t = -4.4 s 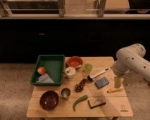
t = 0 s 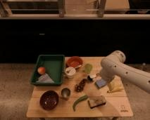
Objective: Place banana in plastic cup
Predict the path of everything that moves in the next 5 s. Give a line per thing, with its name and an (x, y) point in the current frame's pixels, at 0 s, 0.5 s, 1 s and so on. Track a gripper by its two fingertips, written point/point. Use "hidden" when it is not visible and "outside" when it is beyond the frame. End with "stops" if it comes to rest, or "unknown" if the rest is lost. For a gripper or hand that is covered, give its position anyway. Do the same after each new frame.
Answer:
robot's right gripper: (109, 89)/(97, 76) (106, 91)/(94, 77) (113, 93)/(101, 78) (114, 95)/(105, 80) (115, 97)/(107, 81) (117, 99)/(110, 83) (117, 100)/(110, 84) (118, 101)/(112, 85) (119, 101)/(113, 85) (118, 100)/(113, 85) (116, 99)/(111, 85)

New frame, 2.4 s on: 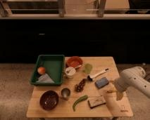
yellow banana: (115, 90) (115, 90) (115, 90) (115, 90) (115, 90) (115, 90) (115, 90) (113, 89) (111, 87) (109, 84) (107, 82)
robot's right gripper: (116, 98)/(109, 82) (116, 99)/(110, 84) (118, 100)/(112, 85) (119, 101)/(113, 85) (118, 100)/(113, 85) (117, 100)/(111, 85) (116, 99)/(111, 85) (114, 97)/(110, 86) (112, 94)/(109, 87) (112, 93)/(109, 88) (111, 91)/(110, 88)

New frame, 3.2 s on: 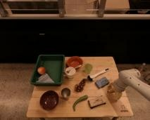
yellow banana: (115, 90) (113, 88) (110, 86) (108, 83) (106, 81) (104, 78) (102, 76) (100, 74) (98, 71) (96, 69) (94, 66)
robot's right gripper: (115, 98)/(109, 85) (114, 97)/(109, 85) (112, 93)/(110, 88) (112, 94)/(109, 88) (112, 88)/(111, 87) (110, 87)/(108, 83) (108, 83)/(106, 79) (103, 77)/(102, 76) (98, 74)/(97, 73) (94, 71)/(94, 70) (91, 69)/(91, 68)

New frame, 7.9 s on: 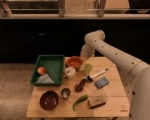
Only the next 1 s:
robot's right gripper: (83, 60)/(82, 59) (82, 61)/(82, 61) (82, 64)/(82, 63)

